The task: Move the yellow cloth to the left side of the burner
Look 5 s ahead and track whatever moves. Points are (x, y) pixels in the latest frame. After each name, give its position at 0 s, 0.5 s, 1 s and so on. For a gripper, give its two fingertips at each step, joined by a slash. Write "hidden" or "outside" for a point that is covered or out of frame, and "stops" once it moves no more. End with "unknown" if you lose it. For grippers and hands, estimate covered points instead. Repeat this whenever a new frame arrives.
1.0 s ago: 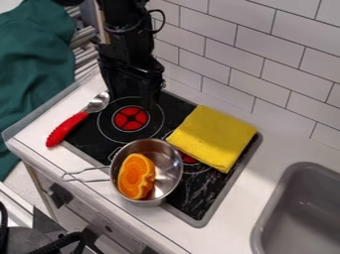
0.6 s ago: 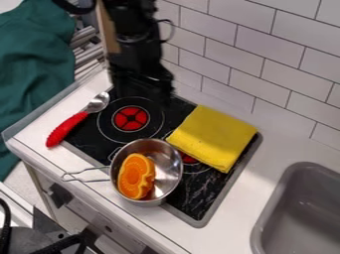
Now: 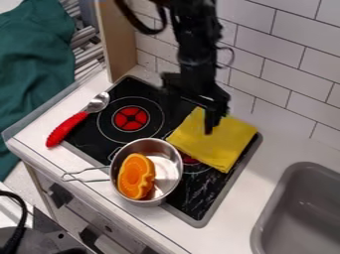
yellow cloth: (212, 138) (212, 138) (212, 138) (214, 137) (216, 137) (207, 123) (176, 106) (161, 103) (146, 101) (131, 98) (152, 88)
red-handled spoon: (78, 119) (78, 119) (78, 119) (78, 119) (78, 119) (78, 119) (78, 119) (76, 120) (74, 122) (73, 123) (72, 124)
black robot gripper: (169, 117)/(208, 134) (185, 127)/(222, 142) (195, 130)/(231, 144) (199, 131)/(233, 143) (202, 131)/(235, 143) (194, 116)/(224, 129) (164, 101)/(192, 111) (148, 98)/(176, 109) (132, 96)/(160, 106) (116, 94)/(144, 103) (125, 68)/(155, 79)

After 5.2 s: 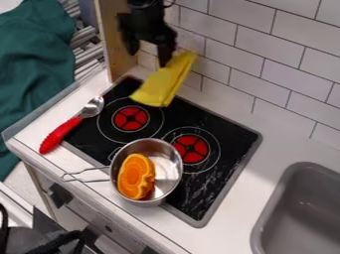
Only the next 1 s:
yellow cloth: (164, 83) (172, 100) (178, 100)
black robot gripper: (132, 55)/(163, 67) (143, 75)/(176, 89) (146, 74)/(179, 87)

